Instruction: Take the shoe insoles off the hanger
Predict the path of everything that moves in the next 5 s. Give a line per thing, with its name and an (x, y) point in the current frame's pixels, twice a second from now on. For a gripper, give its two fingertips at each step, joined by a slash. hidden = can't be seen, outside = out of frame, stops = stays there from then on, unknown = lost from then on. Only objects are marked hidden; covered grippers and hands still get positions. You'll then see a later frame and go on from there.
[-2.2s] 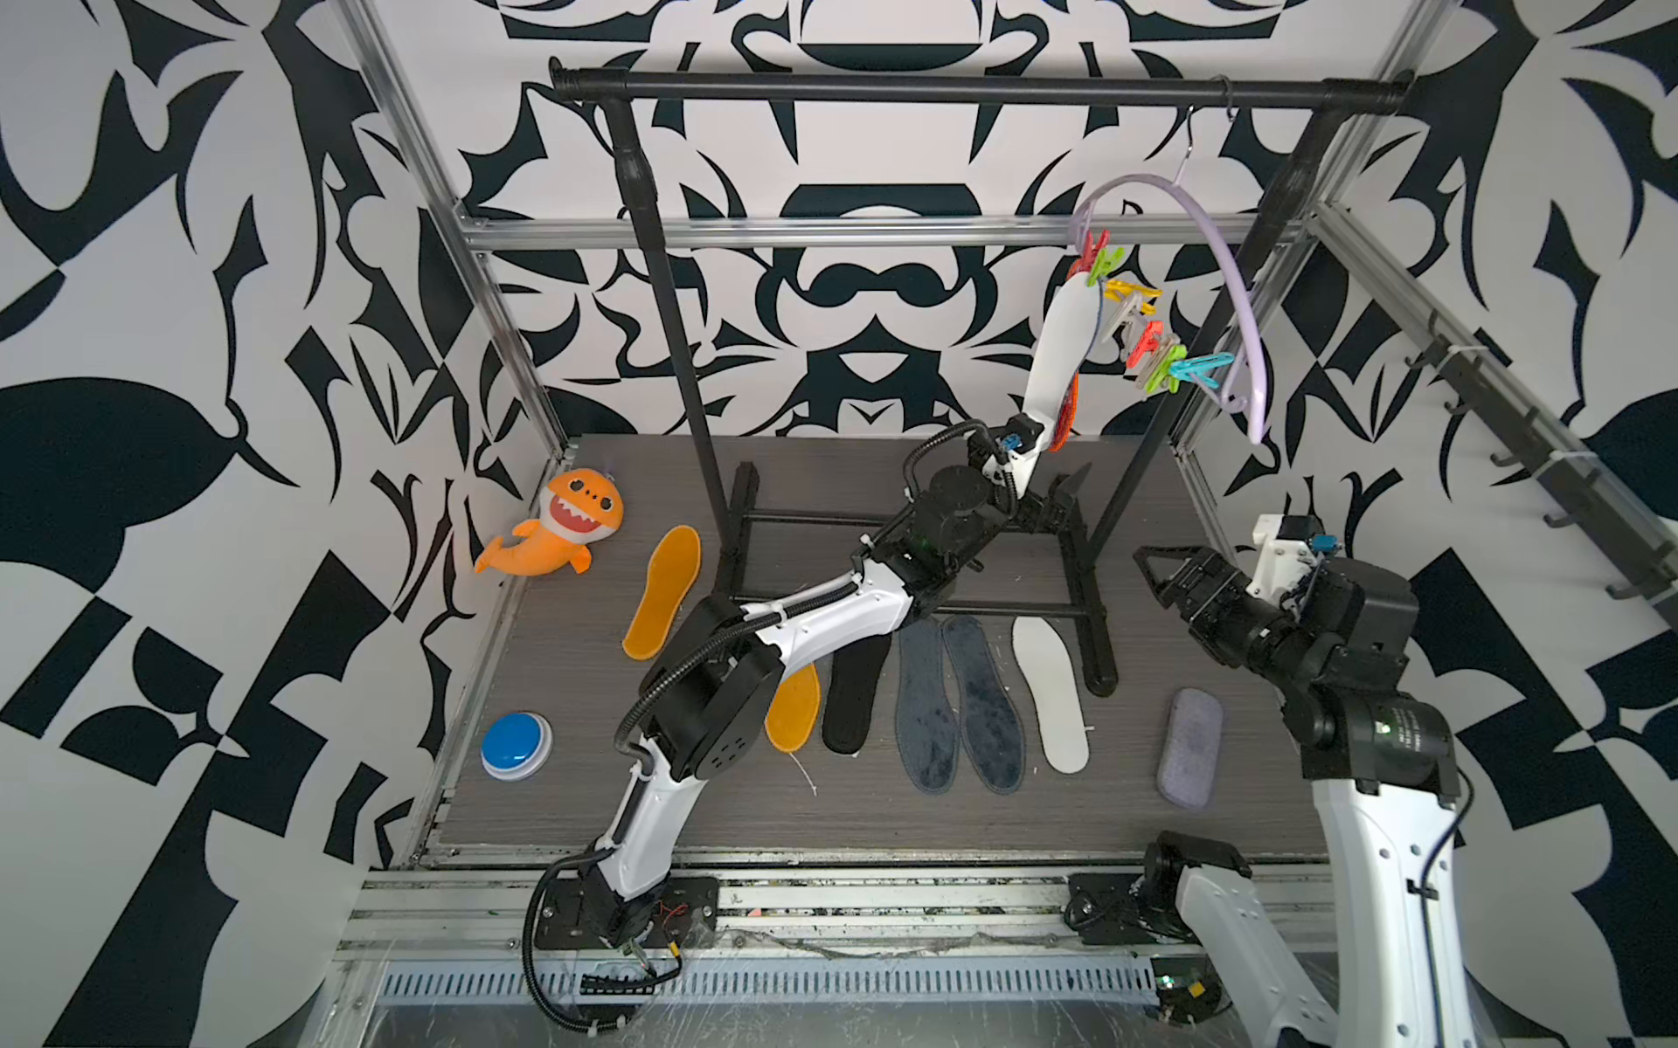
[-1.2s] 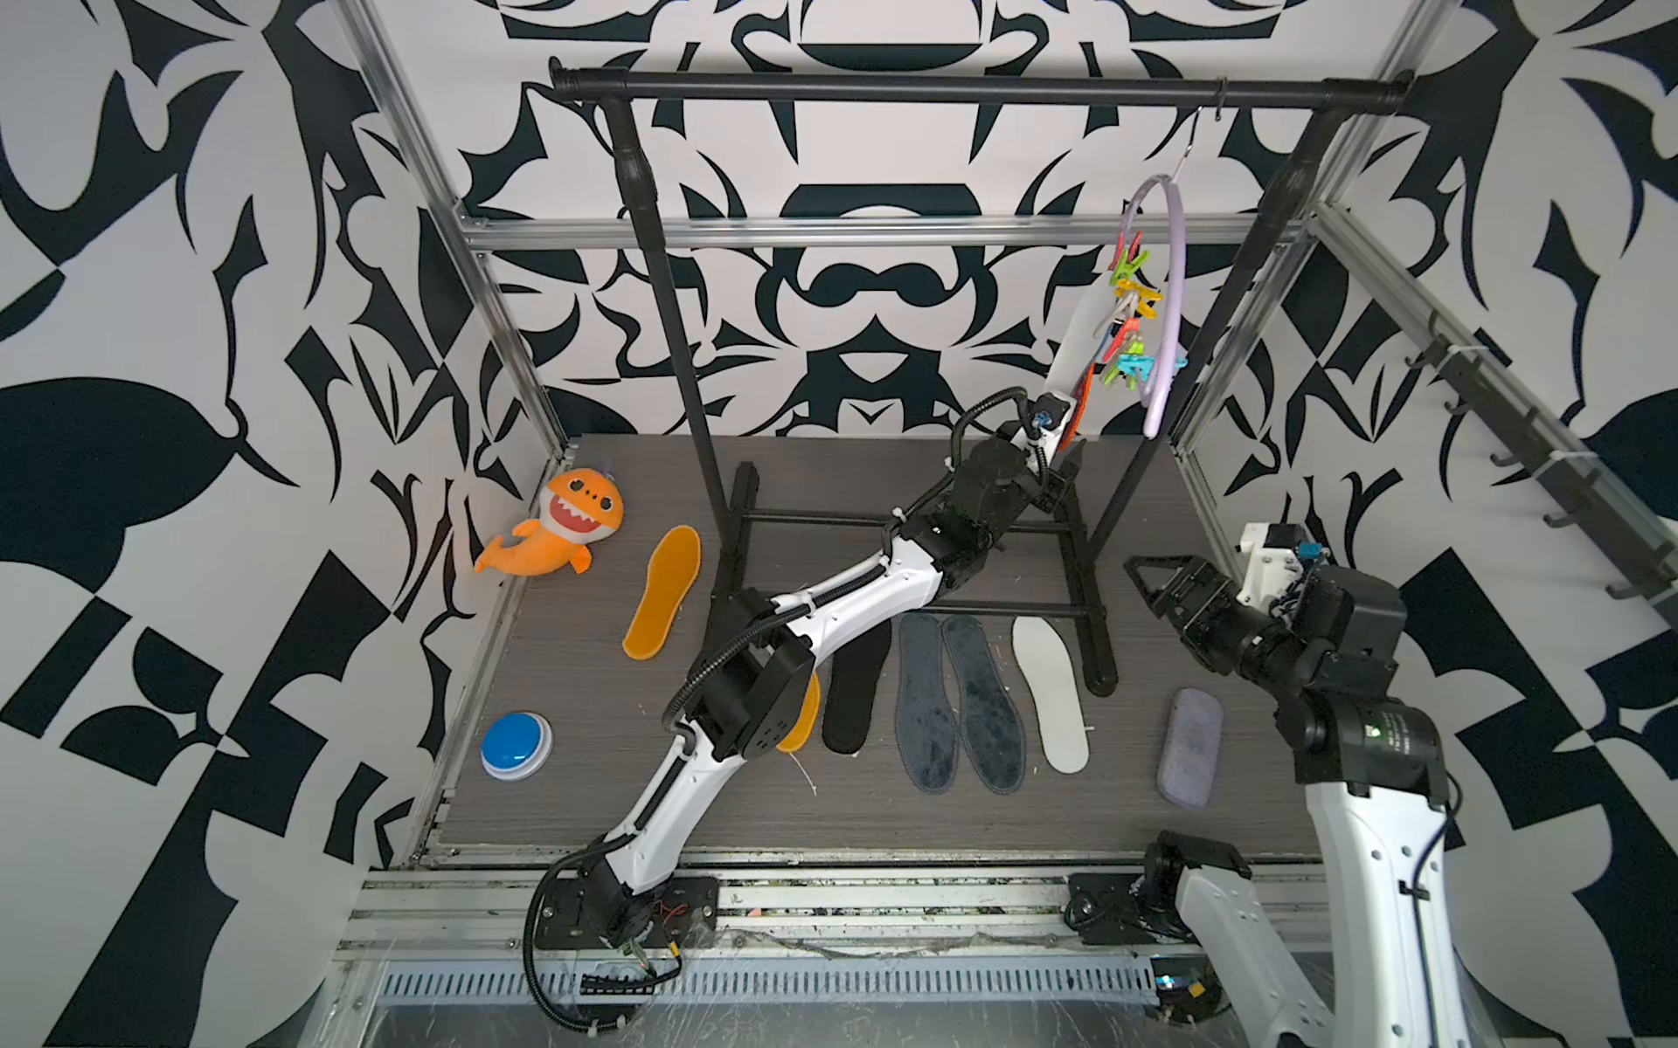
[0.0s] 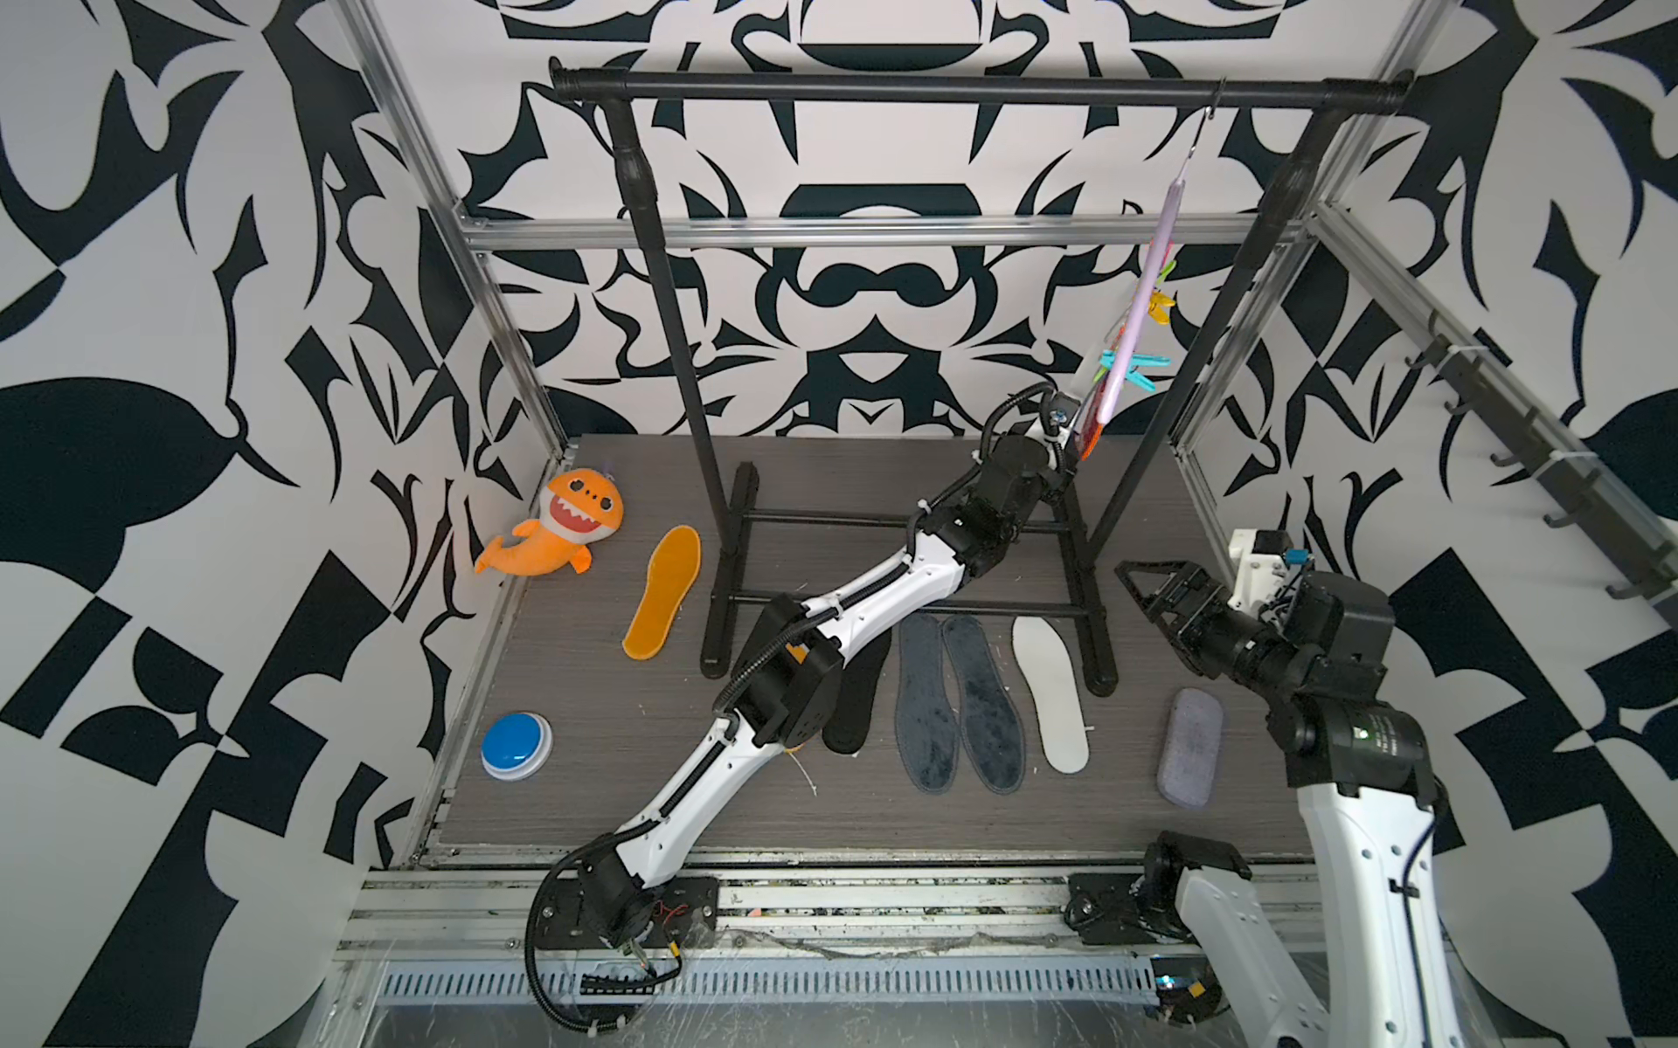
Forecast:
white and blue insole: (1104, 341) (1096, 338) (1096, 330) (1080, 312) (1061, 311) (1054, 308) (1049, 304) (1041, 299) (1023, 298) (993, 295) (954, 291)
red-orange insole: (1114, 369) (1109, 369) (1154, 364) (1127, 383) (1119, 384) (1116, 377) (1110, 367) (1101, 360) (1085, 362) (1064, 365) (1026, 356)
lilac hanger with colorful clips: (1138, 299) (1125, 301) (1148, 299) (1114, 283) (1125, 289) (1147, 294) (1152, 295) (1139, 291) (1103, 282) (1058, 276) (1015, 277)
left gripper: (1070, 409)/(1083, 417) (1065, 406)/(1075, 411) (1046, 388)/(1057, 393) (1015, 380)/(1025, 383) (990, 361)/(1001, 364) (983, 358)/(994, 360) (979, 355)/(990, 358) (974, 348)/(985, 351) (959, 346)/(970, 349) (928, 339)/(939, 341) (889, 340)/(899, 342)
right gripper: (1117, 566)/(1146, 608) (1120, 566)/(1148, 608) (1154, 511)/(1182, 558) (1188, 432)/(1211, 482) (1219, 360)/(1227, 413) (1221, 309)/(1210, 365) (1197, 300)/(1182, 355) (1155, 303)/(1147, 352) (1102, 290)/(1104, 336) (1044, 284)/(1056, 327) (999, 281)/(1015, 323)

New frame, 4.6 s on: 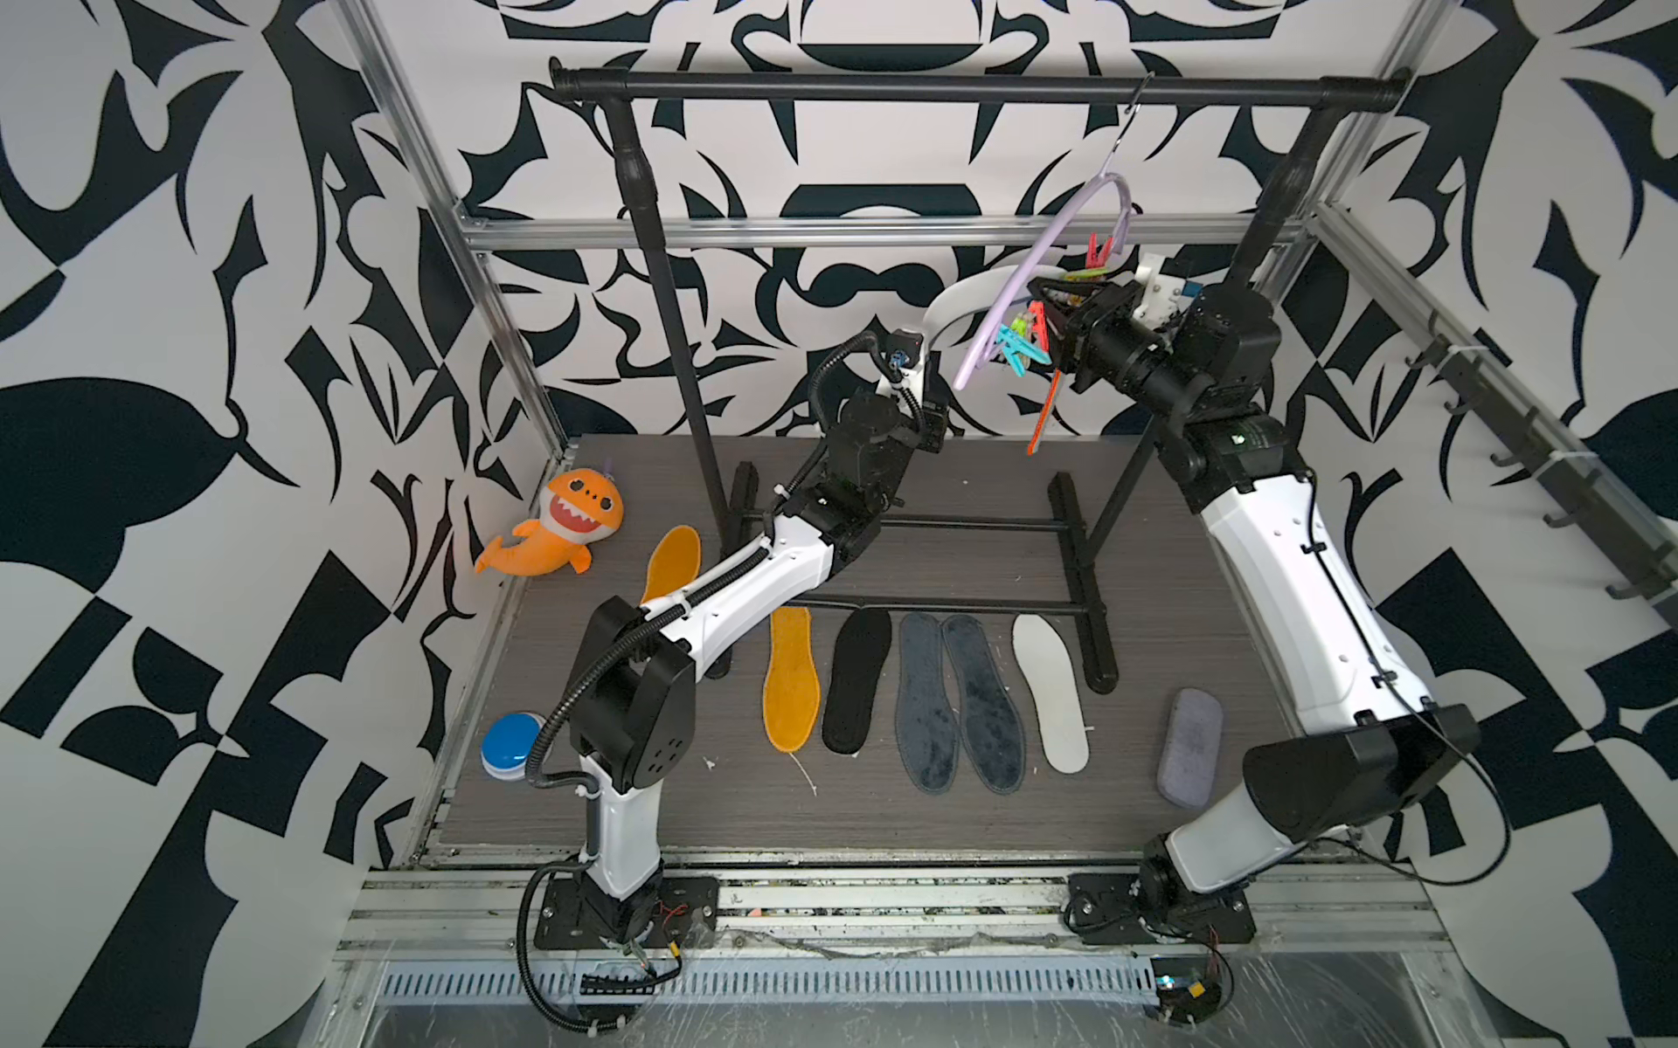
white and blue insole: (986, 293) (947, 291) (947, 296) (955, 295) (965, 296) (974, 287) (983, 278) (979, 280) (972, 280) (963, 277) (940, 272)
red-orange insole: (1059, 367) (1017, 354) (1020, 351) (1022, 352) (1028, 354) (1030, 350) (1033, 346) (1033, 348) (1035, 353) (1031, 353) (1006, 343)
lilac hanger with colorful clips: (1049, 275) (1007, 278) (1054, 288) (1052, 291) (1044, 291) (1021, 274) (999, 257) (1000, 257) (992, 254) stops
left gripper: (920, 335)/(931, 338) (881, 341)/(891, 343) (881, 341)/(891, 343) (890, 337)/(900, 339) (899, 333)/(910, 335) (906, 330)/(916, 333) (912, 327)/(923, 330) (910, 325)/(921, 328) (903, 320)/(913, 323) (891, 313)/(902, 315) (873, 309)/(883, 312)
right gripper: (1033, 283)/(1046, 325) (991, 280)/(1007, 322) (1078, 283)/(1075, 325) (1111, 277)/(1106, 325) (1135, 272)/(1130, 325) (1116, 274)/(1110, 325) (1096, 275)/(1091, 325) (1088, 278)/(1089, 326) (1070, 266)/(1072, 310) (1065, 267)/(1064, 308) (1019, 266)/(1018, 303)

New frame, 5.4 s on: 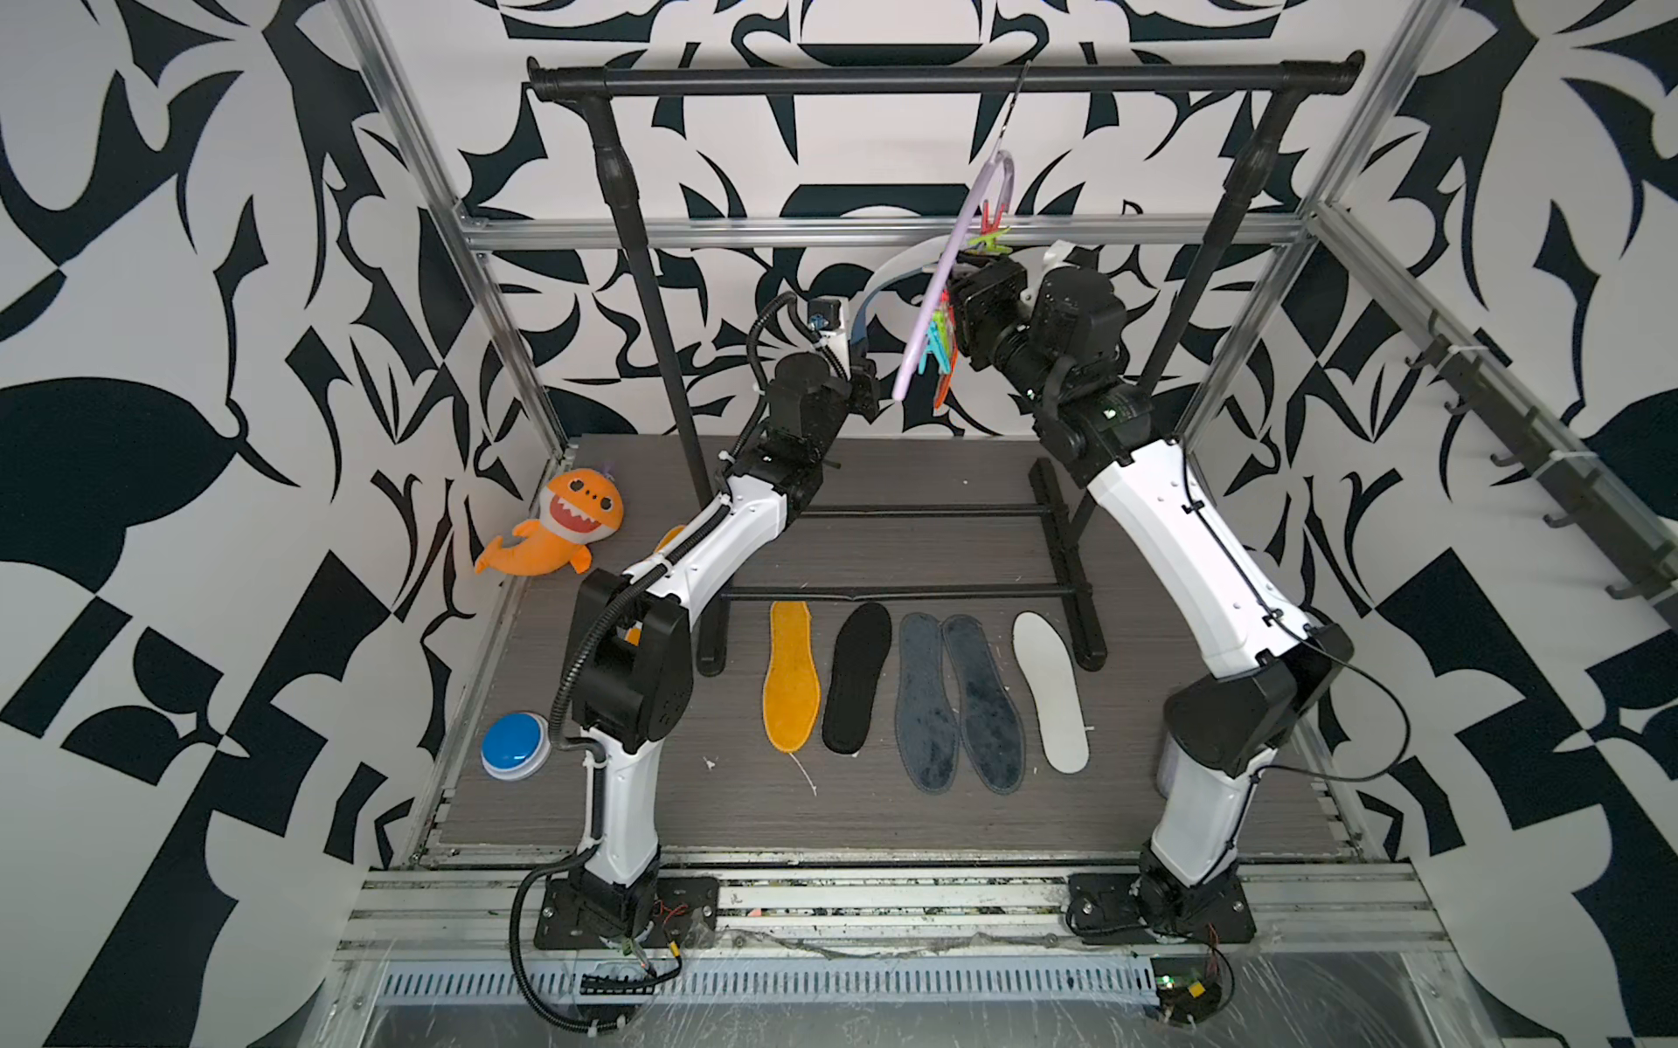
white and blue insole: (902, 270) (856, 273) (844, 276) (844, 278) (854, 278) (857, 276) (860, 275) (858, 275) (856, 275) (853, 275) (824, 274)
red-orange insole: (960, 330) (939, 341) (918, 347) (922, 362) (930, 352) stops
lilac hanger with colorful clips: (960, 265) (887, 258) (885, 266) (906, 275) (880, 265) stops
left gripper: (849, 314)/(860, 317) (803, 320)/(813, 322) stops
right gripper: (960, 257)/(952, 288) (876, 254)/(885, 288) (878, 257)/(886, 294) (936, 250)/(937, 288) (998, 247)/(1003, 288) (978, 241)/(983, 279) (954, 236)/(960, 270) (954, 240)/(959, 268) stops

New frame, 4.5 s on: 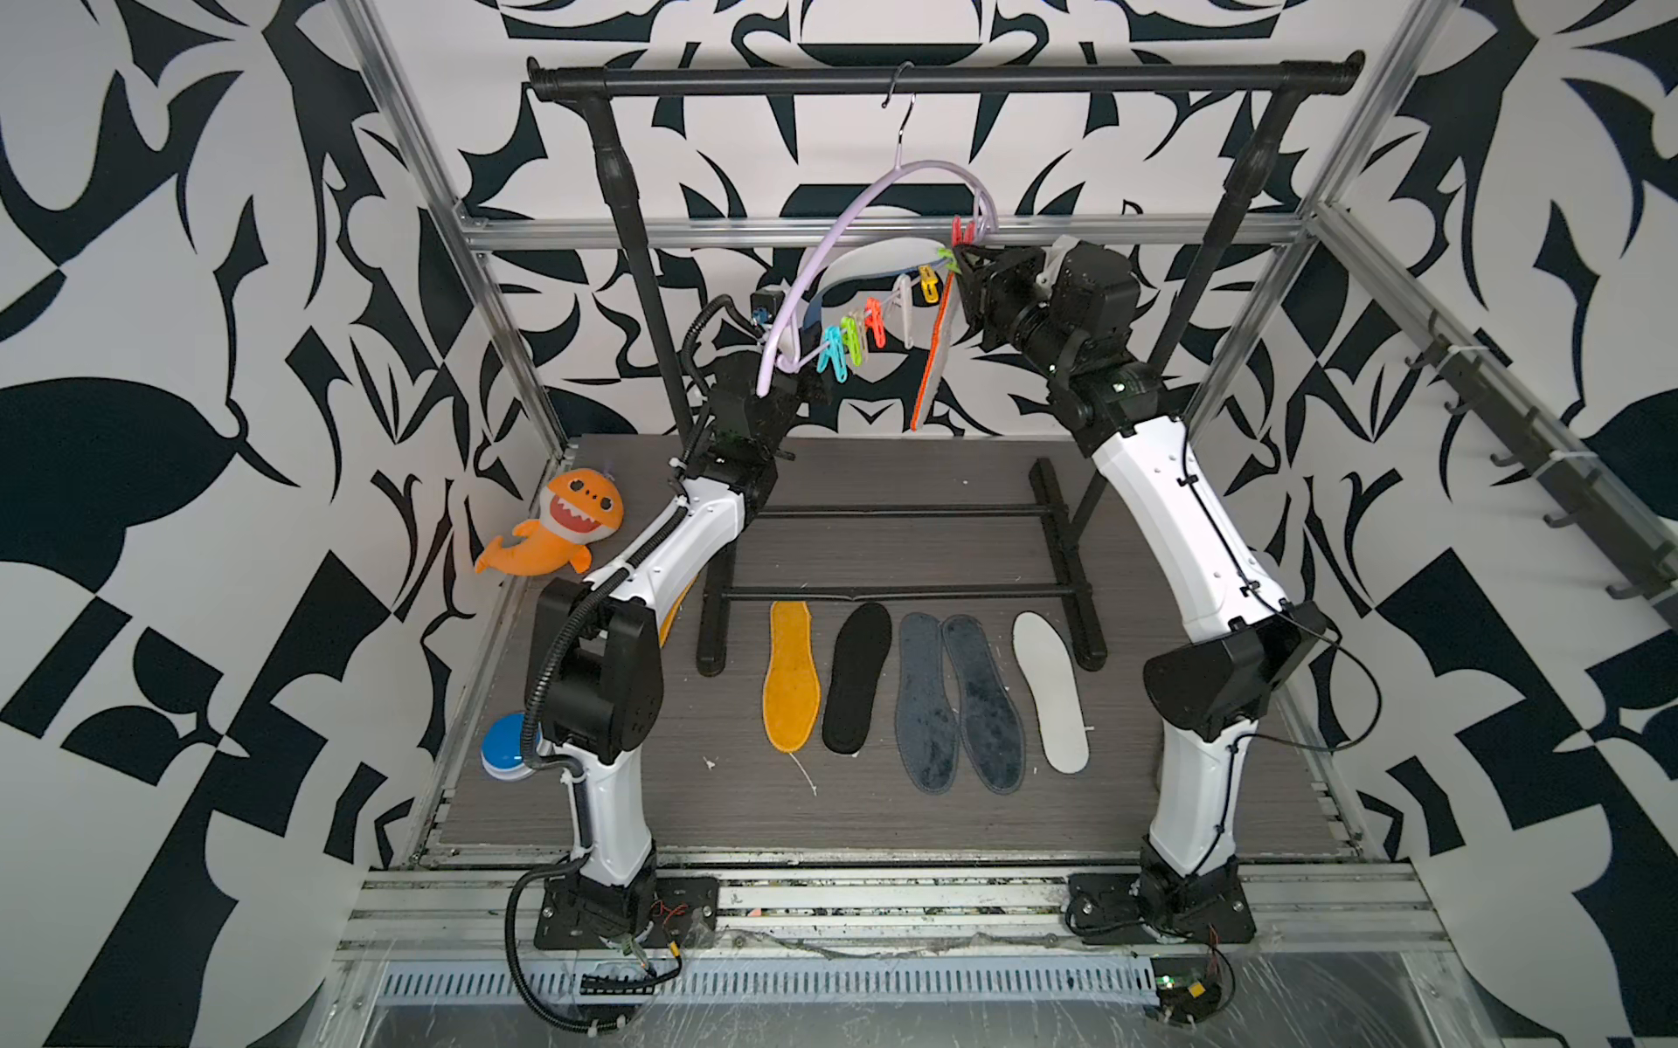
white and blue insole: (855, 275) (826, 274) (799, 277) (783, 298) (771, 362) (743, 472) (655, 592) (595, 664) (587, 695) (598, 702) (600, 702)
red-orange insole: (936, 343) (932, 346) (924, 346) (902, 337) (884, 337) (861, 344) (840, 348) (836, 346) (847, 344) (858, 341) (871, 341)
lilac hanger with colorful clips: (881, 265) (871, 262) (865, 261) (874, 271) (895, 278) (913, 276) (928, 266) (929, 267) (926, 271) (919, 275) (910, 278)
left gripper: (794, 314)/(805, 317) (793, 326)/(803, 329) (790, 340)/(800, 342) (780, 364)/(790, 364) (766, 423)/(777, 423) (748, 525)/(758, 526) (697, 638)/(707, 642) (643, 706)/(651, 712) (630, 739)/(640, 736) (629, 755)/(680, 707) (640, 684)/(684, 642)
right gripper: (954, 249)/(957, 265) (950, 250)/(953, 265) (949, 252)/(952, 268) (958, 252)/(968, 286) (1014, 298)/(1024, 351) (1056, 409)/(1073, 461) (1065, 505)/(1077, 555) (1061, 534)/(1073, 580) stops

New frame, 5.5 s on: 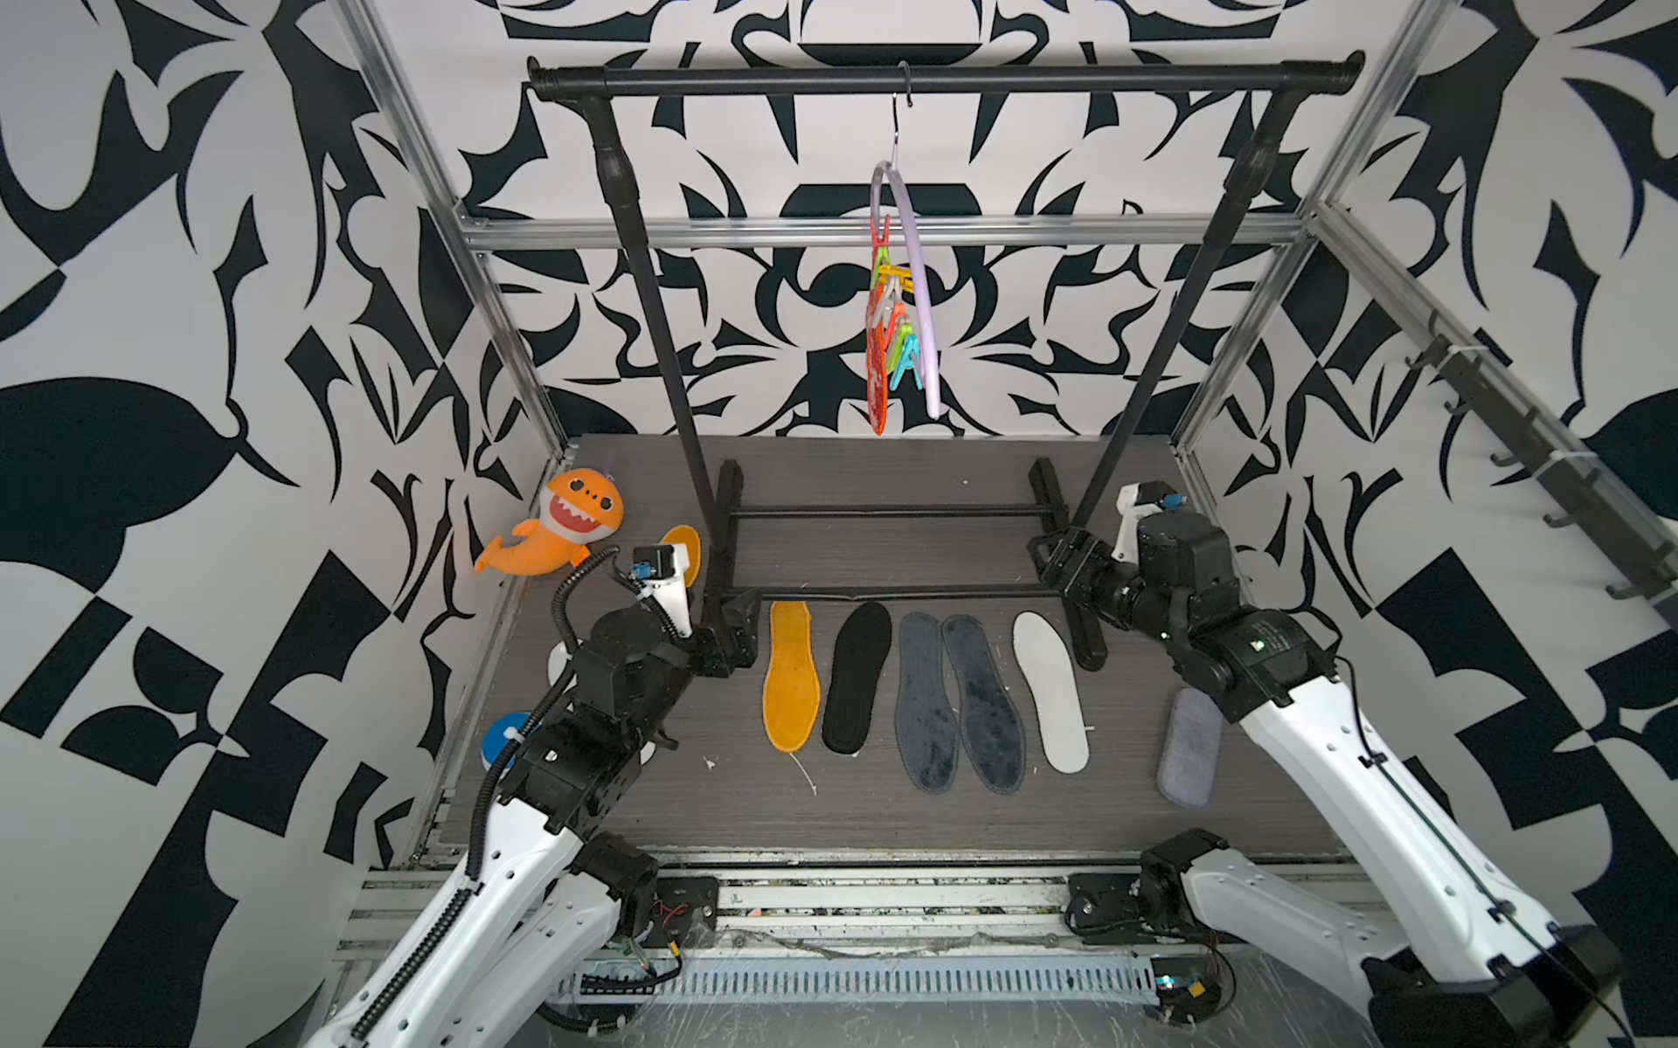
red-orange insole: (878, 341) (882, 342) (886, 343) (889, 343) (892, 343) (893, 340) (889, 333) (866, 310) (845, 294) (825, 277) (821, 242)
left gripper: (708, 605)/(755, 600) (770, 536)/(830, 529) (811, 489)/(872, 483) (840, 456)/(891, 455) (864, 428)/(906, 430) (874, 417)/(901, 420) (875, 403)/(890, 406) (846, 377)/(858, 380) (819, 354)/(829, 357) (797, 329)/(807, 331) (784, 303)/(794, 303)
right gripper: (1030, 542)/(1049, 582) (1029, 524)/(1045, 567) (1025, 515)/(1043, 558) (1021, 514)/(1042, 554) (1017, 512)/(1041, 549) (1016, 506)/(1039, 542) (1013, 485)/(1037, 523) (1004, 410)/(1030, 452) (990, 343)/(1013, 389) (973, 292)/(982, 341) (970, 253)/(974, 300)

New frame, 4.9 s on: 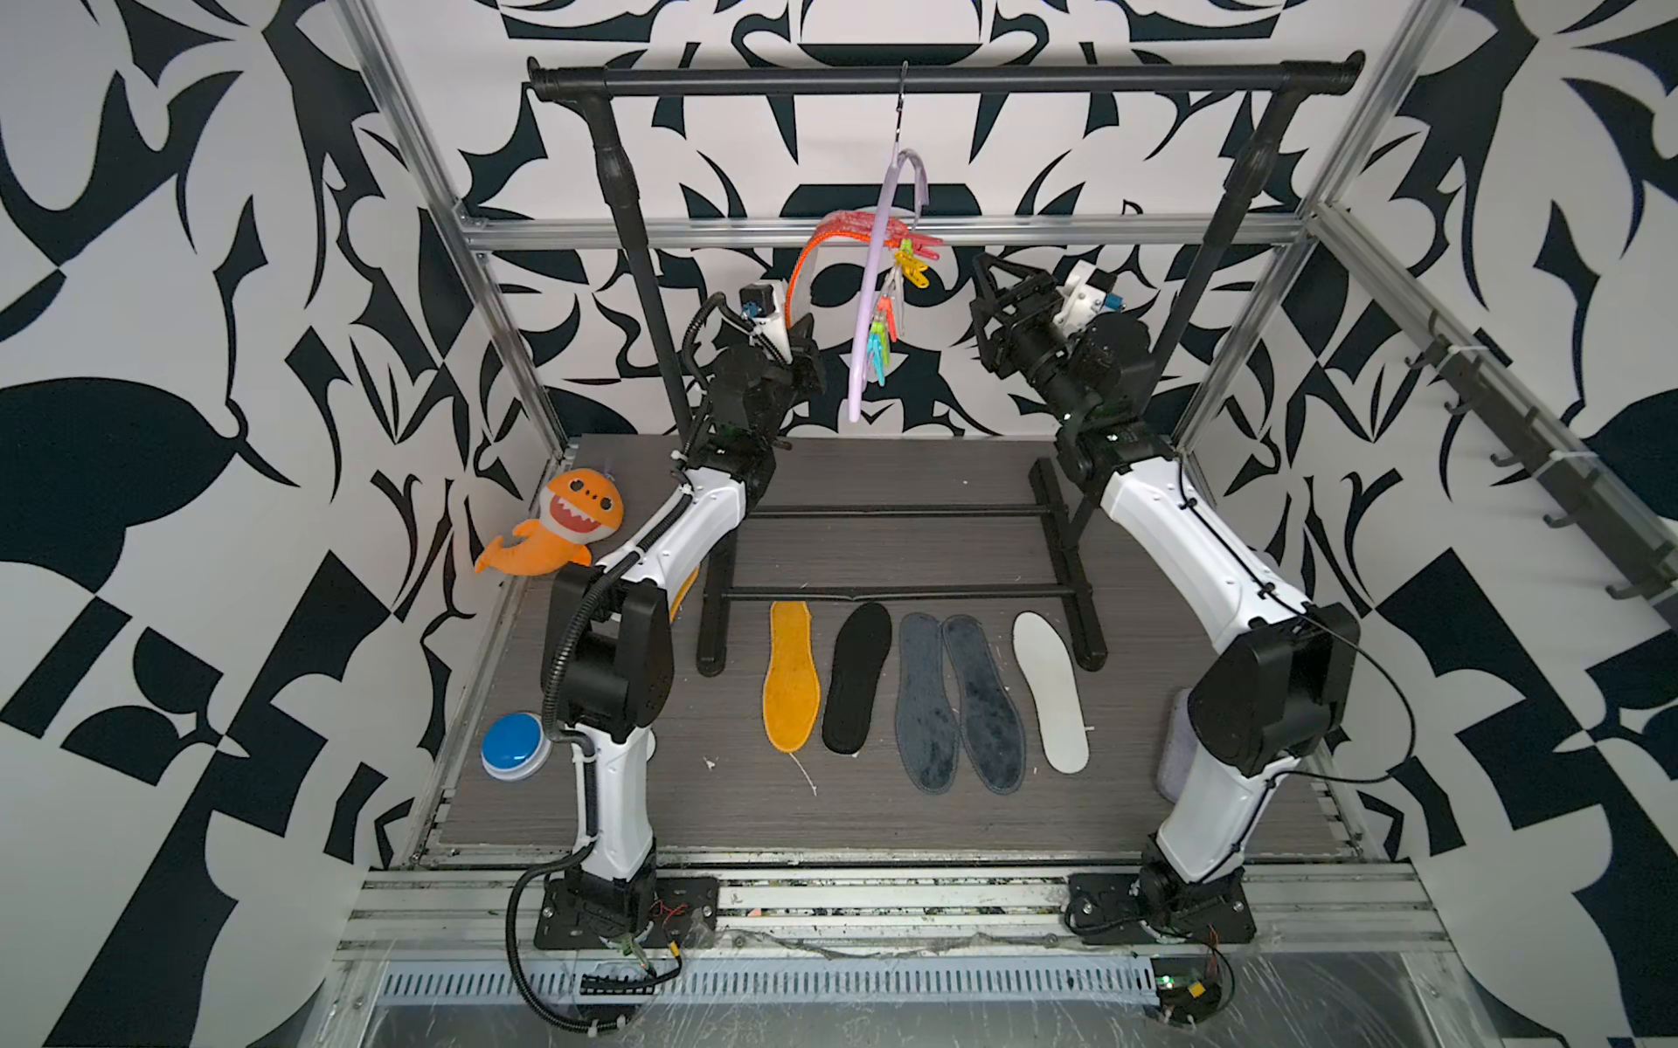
red-orange insole: (821, 244) (822, 238) (823, 232) (823, 231) (823, 232) (822, 234) (821, 235) (816, 240) (807, 260) (766, 270) (722, 277)
left gripper: (784, 304)/(794, 304) (784, 300)/(794, 300) (784, 297)/(794, 297) (784, 296)/(794, 296) (783, 297)/(794, 297) (782, 298)/(793, 298) (781, 299)/(792, 299) (779, 305)/(790, 305) (768, 325)/(779, 325) (750, 335)/(760, 334) (736, 341)/(746, 337)
right gripper: (973, 254)/(978, 301) (958, 251)/(958, 294) (944, 247)/(938, 287) (962, 230)/(952, 267) (958, 225)/(947, 261) (945, 225)/(935, 259) (933, 225)/(923, 257) (924, 227)/(916, 250) (908, 230)/(902, 247) (898, 231)/(893, 245) (892, 230)/(887, 244)

